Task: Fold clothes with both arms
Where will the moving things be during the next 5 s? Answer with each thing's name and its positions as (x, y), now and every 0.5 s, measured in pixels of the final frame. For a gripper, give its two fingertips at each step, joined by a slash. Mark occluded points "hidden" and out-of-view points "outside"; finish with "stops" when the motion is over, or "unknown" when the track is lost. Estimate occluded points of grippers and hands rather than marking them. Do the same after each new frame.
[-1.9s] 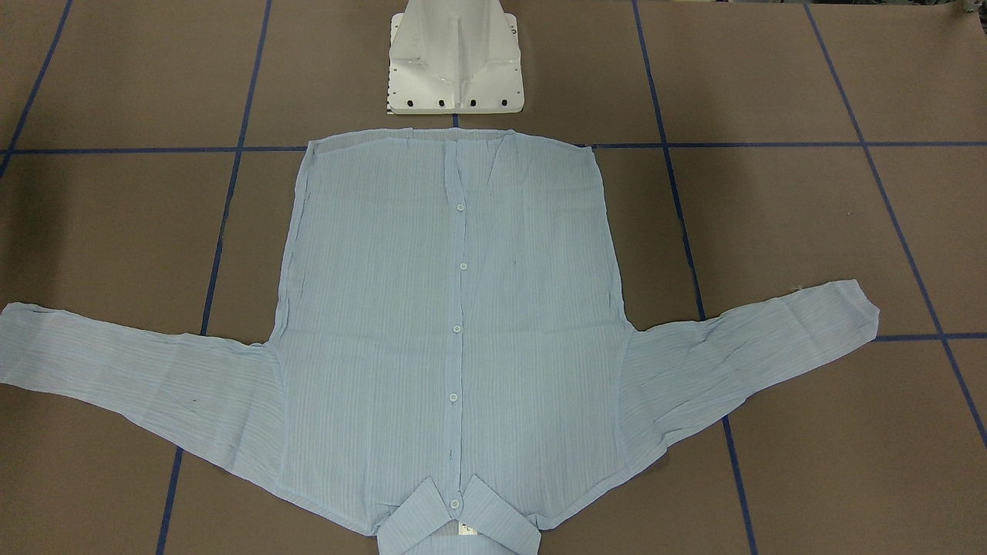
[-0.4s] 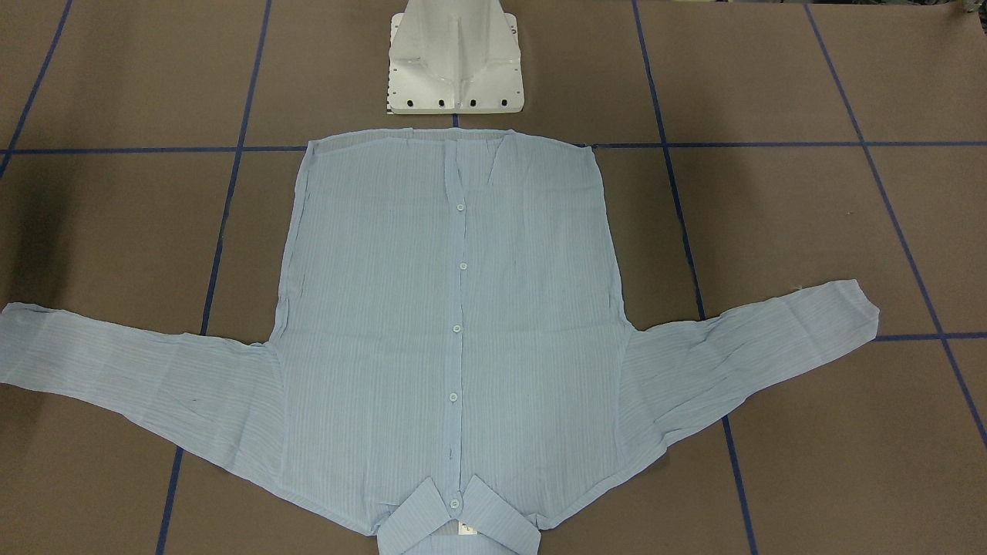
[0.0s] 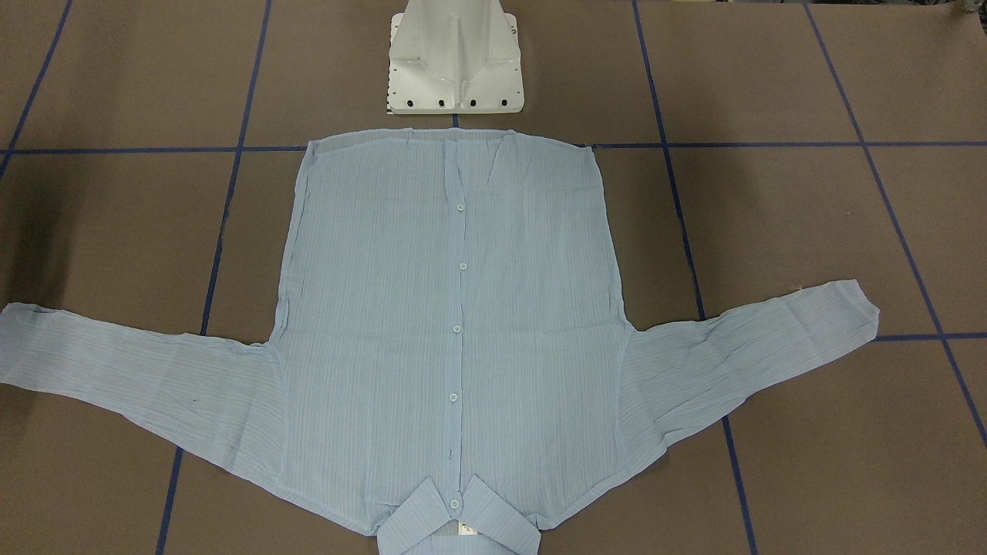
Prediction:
light blue button-up shirt: (452, 345) (452, 345) (452, 345) (452, 345) (452, 345) (456, 345) (462, 345) (468, 345) (473, 345) stops
robot's right gripper: outside outside outside (7, 358)/outside outside (4, 370)/(3, 370) (167, 355)/(166, 354) (317, 360)/(316, 360) (445, 392)/(444, 392) (499, 386)/(498, 386) (516, 378)/(515, 377)

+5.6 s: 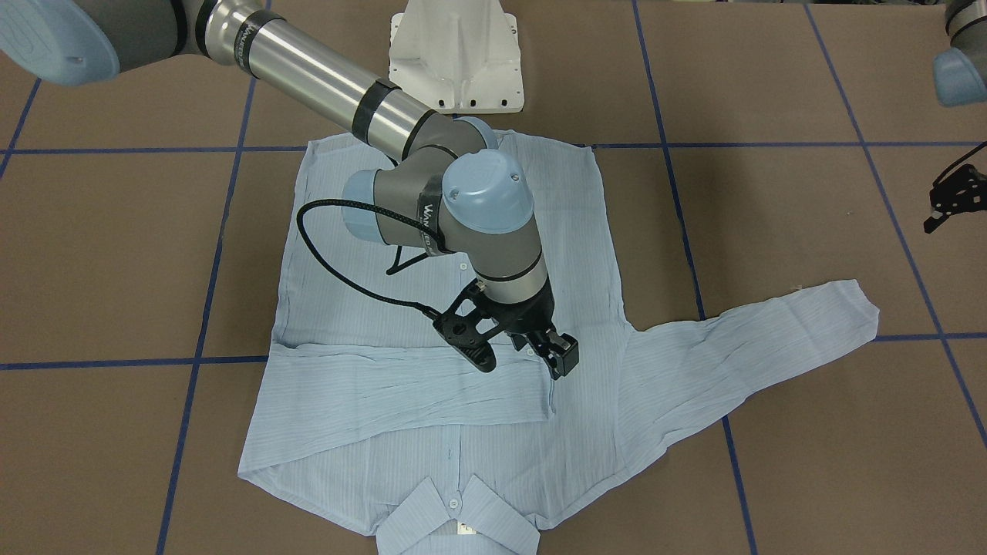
robot's left gripper: outside/(928, 231) (956, 276)/(901, 257) (947, 307)/(899, 295) (906, 314)/(869, 305) (895, 311)/(862, 303) (890, 311)/(859, 304) (878, 314)/(850, 307) (854, 311)/(851, 310) (813, 312)/(813, 312) (692, 292)/(692, 292) (527, 294)/(526, 294)
robot's right gripper: (555, 372)/(525, 350) (549, 352)/(500, 325) (483, 325)/(437, 303) (397, 332)/(350, 315) (377, 333)/(330, 317) (373, 332)/(326, 316) (376, 330)/(330, 315) (380, 330)/(333, 315) (373, 326)/(327, 312) (349, 324)/(303, 311) (325, 327)/(278, 315)

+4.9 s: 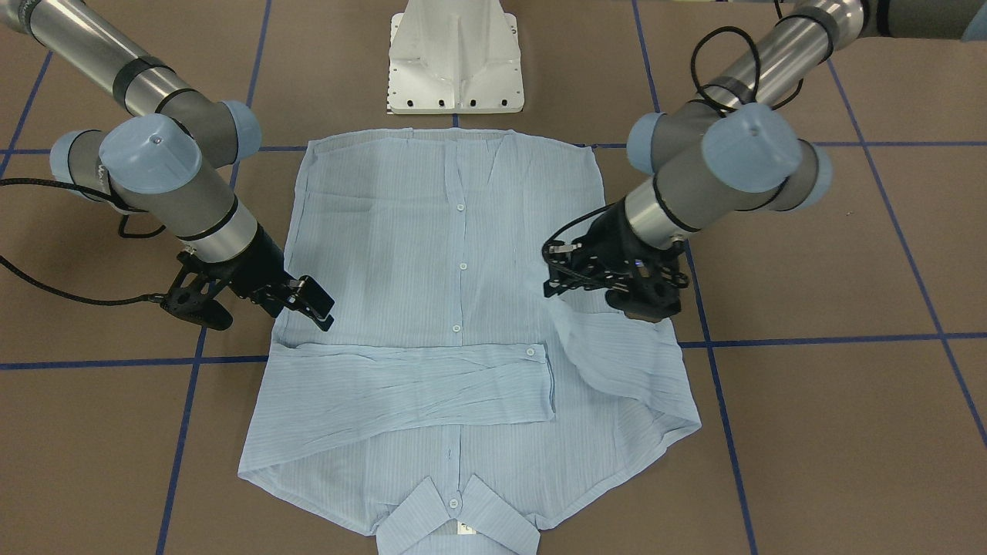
robot's left gripper: (550, 293)/(550, 293) (452, 323)/(451, 323) (417, 337)/(416, 337) (384, 307)/(383, 307) (376, 294)/(361, 293) (425, 260)/(380, 254) (493, 238)/(456, 231) (502, 244)/(466, 239) stops
robot's right gripper: (328, 326)/(282, 314) (285, 323)/(240, 311) (228, 317)/(184, 307) (208, 311)/(165, 301) (209, 308)/(165, 298) (257, 268)/(217, 258) (316, 192)/(275, 179) (327, 155)/(284, 138) (332, 150)/(294, 134) (324, 155)/(302, 145) (312, 153)/(309, 152)

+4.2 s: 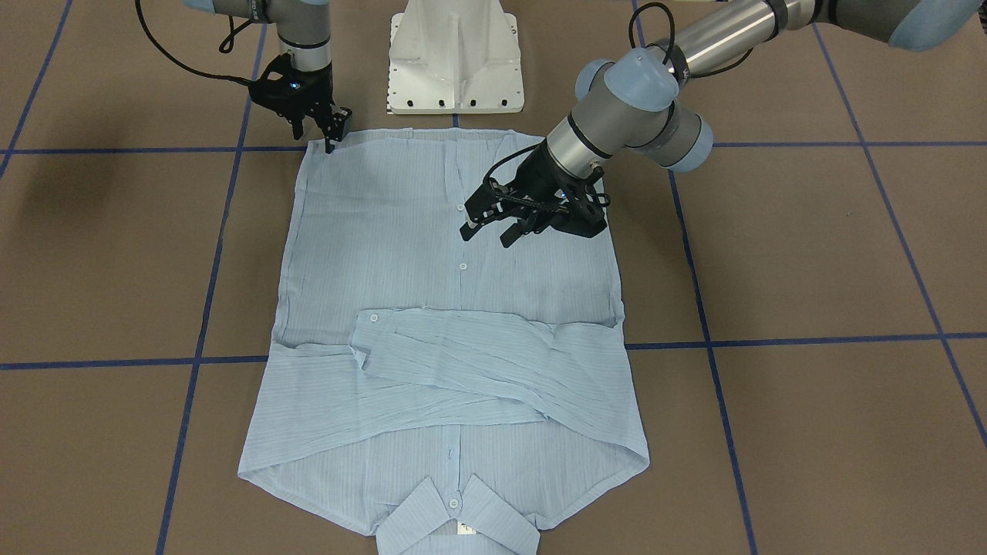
robot's left gripper: (501, 244)/(464, 237) (501, 244)/(464, 237) (509, 243)/(472, 236) (551, 209)/(516, 205) (585, 168)/(550, 166) (597, 157)/(561, 158) (602, 156)/(567, 158) (597, 153)/(568, 156) (585, 151)/(578, 152) (576, 140)/(576, 140) (562, 106)/(562, 107)
robot's right gripper: (330, 152)/(298, 139) (322, 156)/(302, 147) (310, 151)/(310, 151) (309, 145)/(309, 145) (312, 140)/(312, 140) (315, 136)/(315, 135) (317, 135)/(317, 135) (317, 135)/(317, 135) (317, 135)/(317, 135) (317, 135)/(317, 135) (311, 123)/(311, 123)

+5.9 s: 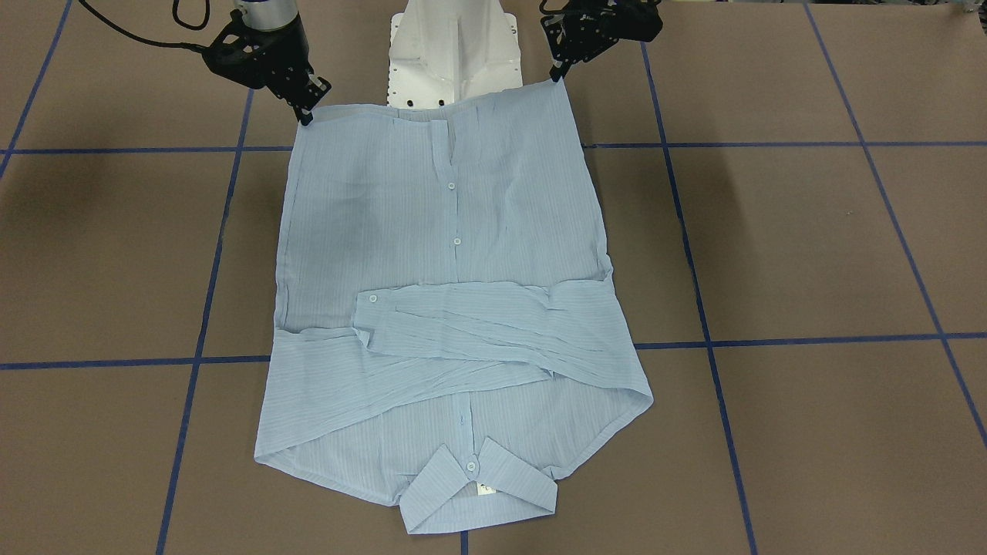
light blue button-up shirt: (447, 311) (449, 333) (452, 354) (453, 374) (453, 378) stops
robot's left gripper: (555, 82)/(554, 82) (578, 131)/(577, 131) (611, 213)/(610, 213) (633, 307)/(632, 307) (653, 366)/(653, 366) (652, 388)/(652, 388) (648, 398)/(647, 398) (649, 402)/(648, 402) (659, 402)/(649, 404) (670, 396)/(655, 399) (676, 385)/(661, 388)
robot's right gripper: (308, 124)/(307, 124) (304, 166)/(304, 166) (282, 235)/(282, 235) (273, 316)/(272, 316) (279, 396)/(278, 396) (284, 428)/(284, 428) (268, 443)/(268, 443) (261, 444)/(260, 444) (273, 451)/(254, 439) (283, 425)/(234, 396) (297, 326)/(259, 300)

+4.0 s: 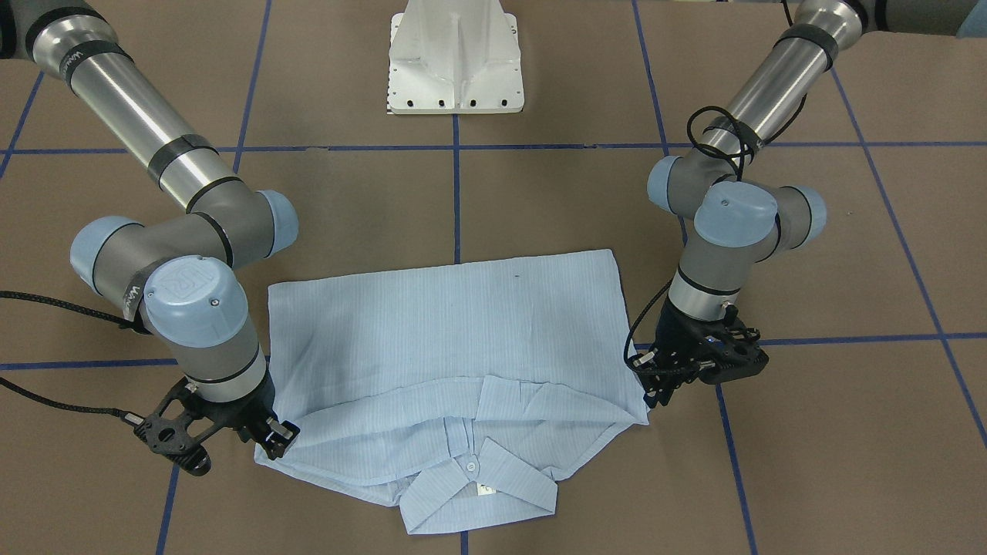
light blue button-up shirt: (450, 382) (450, 382) (450, 382) (450, 382) (450, 382) (450, 382) (445, 375) (440, 366) (406, 315) (374, 254) (360, 214)
robot's left gripper: (659, 402)/(650, 404) (671, 395)/(656, 398) (676, 385)/(661, 388) (678, 385)/(662, 388) (685, 382)/(670, 385) (686, 381)/(671, 384) (687, 380)/(672, 383) (687, 379)/(672, 381) (682, 374)/(666, 376) (663, 359)/(648, 360) (620, 294)/(604, 296)
robot's right gripper: (274, 452)/(252, 438) (283, 415)/(235, 387) (298, 323)/(261, 296) (297, 311)/(263, 285) (294, 310)/(263, 286) (293, 308)/(264, 285) (285, 297)/(274, 288) (281, 278)/(281, 278) (260, 175)/(260, 175) (277, 48)/(277, 48) (290, 10)/(290, 10)

